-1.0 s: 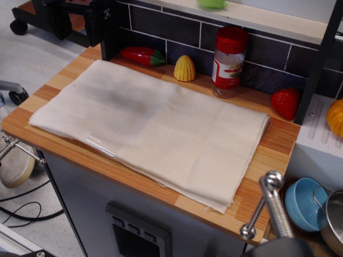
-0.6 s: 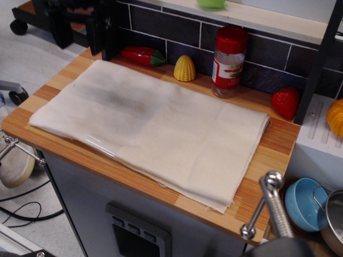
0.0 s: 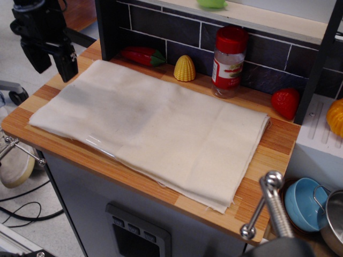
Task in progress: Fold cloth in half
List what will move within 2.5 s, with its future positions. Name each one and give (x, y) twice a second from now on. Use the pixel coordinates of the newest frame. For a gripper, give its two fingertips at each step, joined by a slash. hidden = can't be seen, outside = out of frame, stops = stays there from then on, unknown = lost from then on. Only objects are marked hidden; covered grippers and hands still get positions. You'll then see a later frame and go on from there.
cream folded cloth: (154, 129) (154, 129) (154, 128) (154, 128) (153, 122) (156, 115)
black robot gripper: (43, 71)/(68, 80) (50, 85)/(72, 95) (57, 89)/(73, 96) (63, 93)/(73, 98) (67, 74)/(75, 77) (82, 56)/(91, 61)

